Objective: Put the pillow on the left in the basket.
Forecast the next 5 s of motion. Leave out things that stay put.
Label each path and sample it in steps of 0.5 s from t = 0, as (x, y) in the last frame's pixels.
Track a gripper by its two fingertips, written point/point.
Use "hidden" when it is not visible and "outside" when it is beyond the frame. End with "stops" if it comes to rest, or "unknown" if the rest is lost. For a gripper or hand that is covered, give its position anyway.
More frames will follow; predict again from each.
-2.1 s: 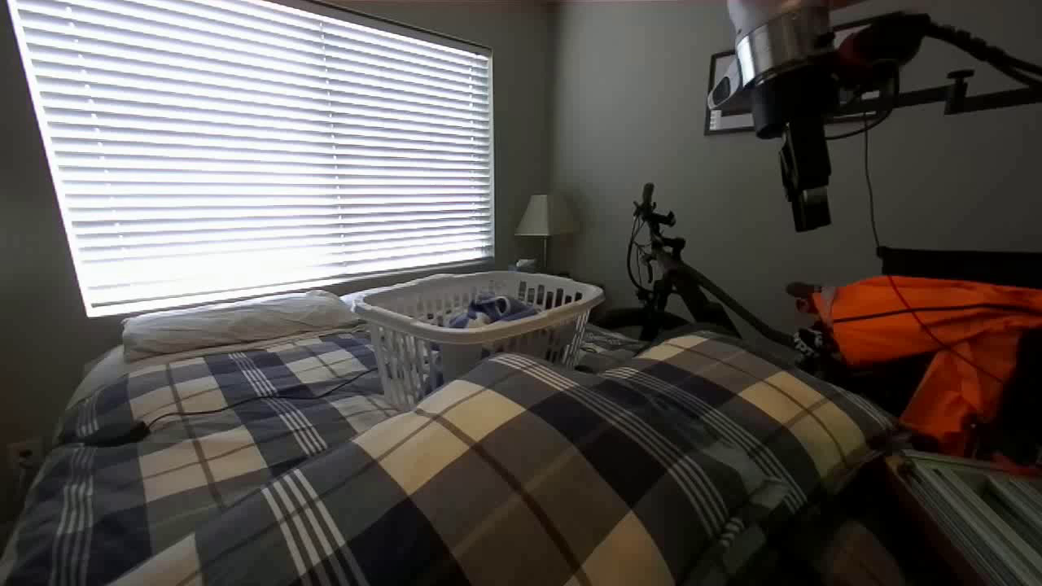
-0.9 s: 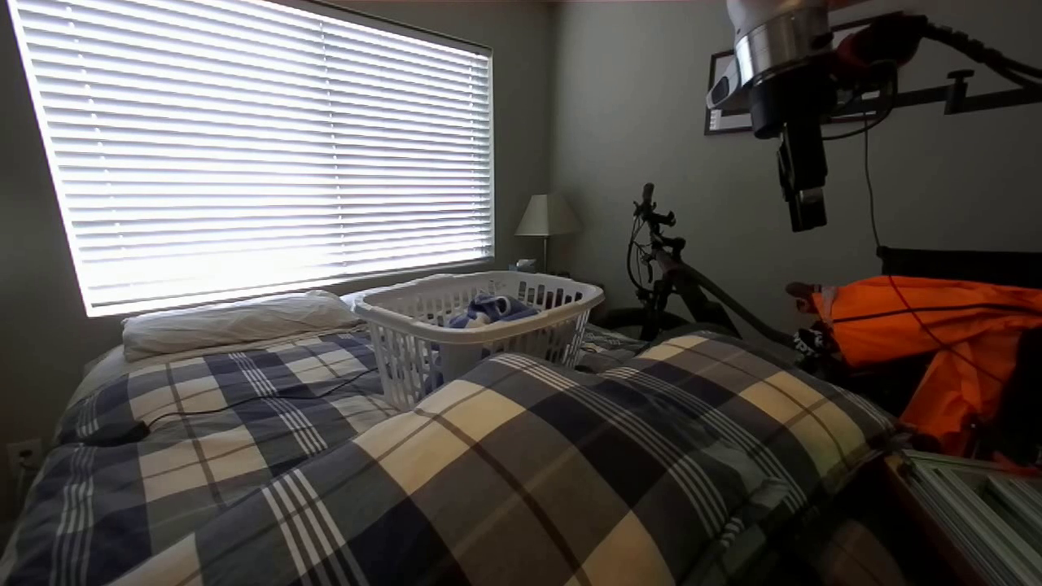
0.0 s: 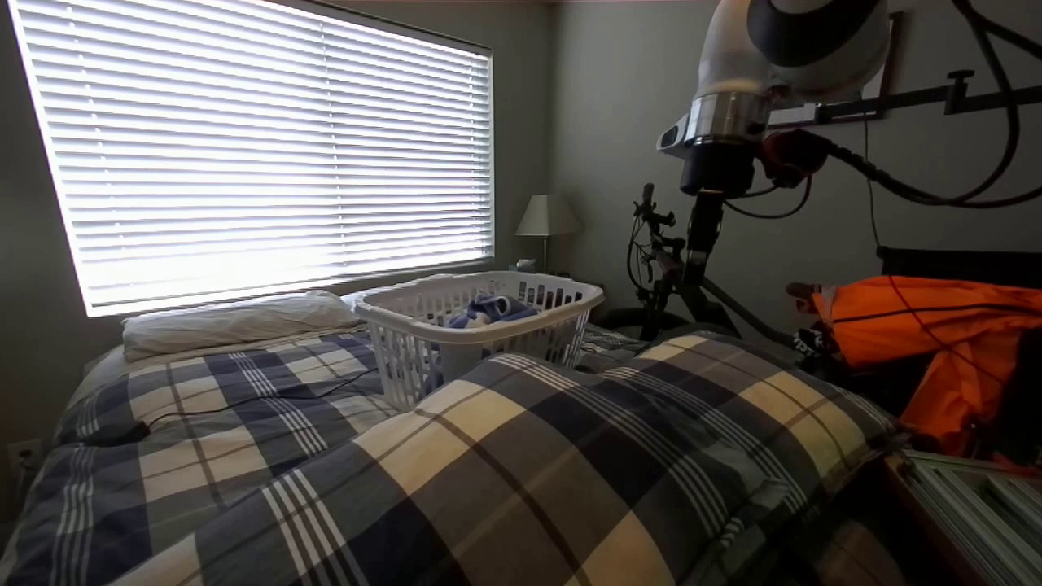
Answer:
plaid pillow: (485, 495) (485, 495) (485, 495) (485, 495) (485, 495) (477, 499) (468, 503) (464, 492) (462, 465) (466, 436) (469, 407)
gripper: (694, 285)/(693, 286) (650, 329)/(644, 332) (635, 351)/(628, 354) (634, 353)/(626, 356) (593, 374)/(580, 373) (542, 408)/(522, 404) (519, 426)/(503, 423) (517, 401)/(513, 401) (500, 338)/(500, 338) (503, 264)/(503, 264) (526, 247)/(526, 247)

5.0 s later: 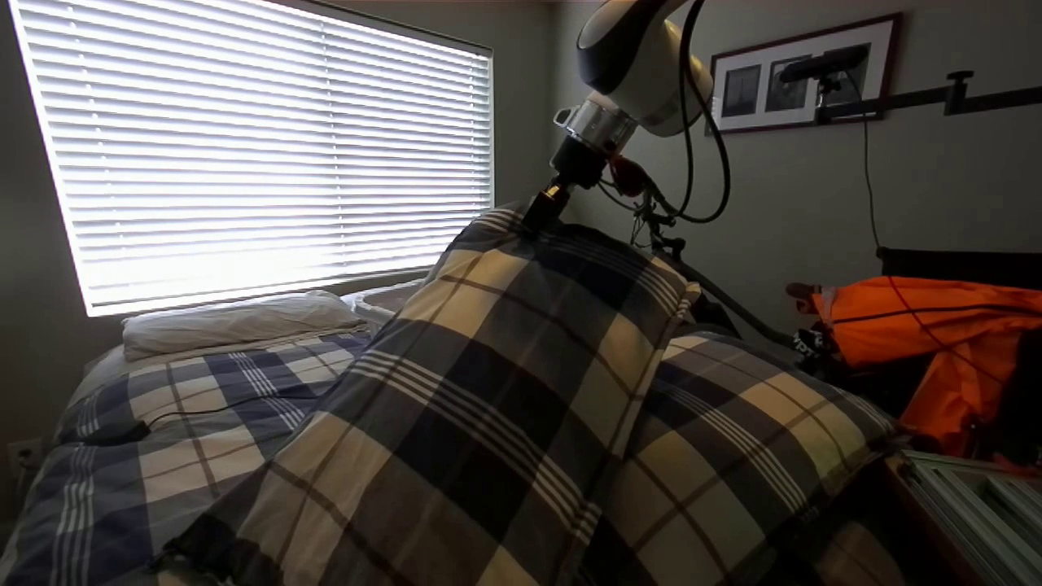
plaid pillow: (469, 407) (469, 392) (469, 376) (483, 317) (505, 290) (506, 288) (507, 291) (503, 289) (495, 285) stops
gripper: (526, 247)/(526, 247) (521, 249)/(521, 249) (499, 219)/(499, 219) (513, 155)/(513, 155) (545, 144)/(545, 144) (538, 144)/(538, 144) (536, 168)/(536, 168) (554, 199)/(553, 200) (562, 164)/(550, 178) (525, 131)/(508, 146) (503, 118)/(495, 123)

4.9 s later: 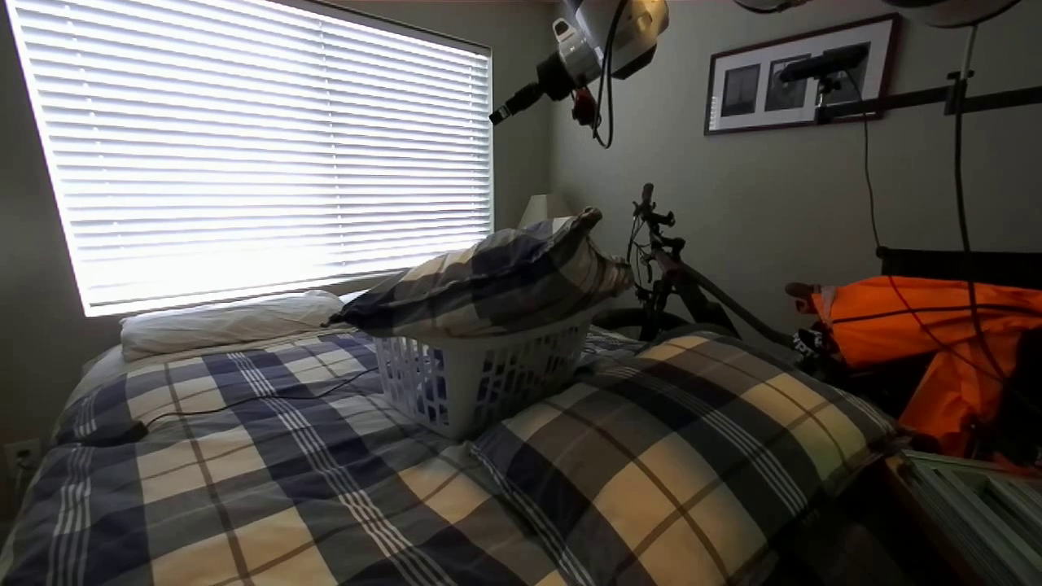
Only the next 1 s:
gripper: (503, 117)/(493, 123) (521, 138)/(525, 133) (577, 158)/(589, 156)

